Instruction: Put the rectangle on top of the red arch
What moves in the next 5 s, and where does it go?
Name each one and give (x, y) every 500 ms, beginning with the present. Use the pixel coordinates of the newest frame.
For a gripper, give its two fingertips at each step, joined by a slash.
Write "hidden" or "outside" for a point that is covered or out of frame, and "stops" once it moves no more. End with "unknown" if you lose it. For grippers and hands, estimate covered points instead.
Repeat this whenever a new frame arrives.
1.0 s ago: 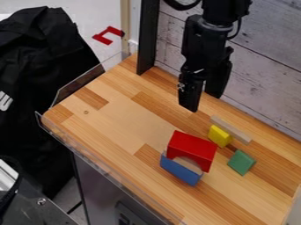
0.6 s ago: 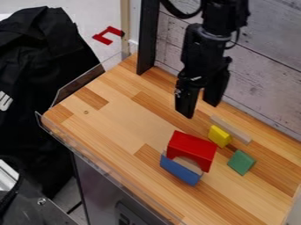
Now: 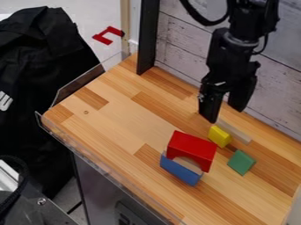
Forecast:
plain wooden rectangular block: (230, 131) (230, 131) (230, 131) (230, 131) (228, 134) (225, 125) (225, 85) (204, 113) (200, 125) (201, 134) (196, 136)
black robot gripper: (210, 120)/(237, 109) (214, 127)/(236, 113) (214, 135)/(234, 121) (215, 141)/(232, 127) (221, 138)/(230, 131) (222, 127)/(228, 122) (222, 88)/(230, 82) (202, 116)/(209, 110) (198, 129)/(205, 122) (199, 137)/(206, 130) (194, 140)/(201, 133)

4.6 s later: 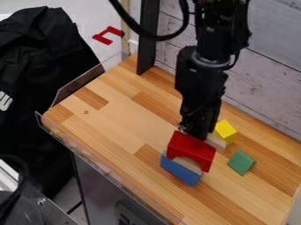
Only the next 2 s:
plain wooden rectangular block: (201, 135) (194, 137) (187, 139) stops
black robot gripper: (200, 138)/(207, 132) (193, 140)/(200, 134) (185, 143)/(192, 136) (189, 134)/(201, 121) (191, 123)/(212, 102)

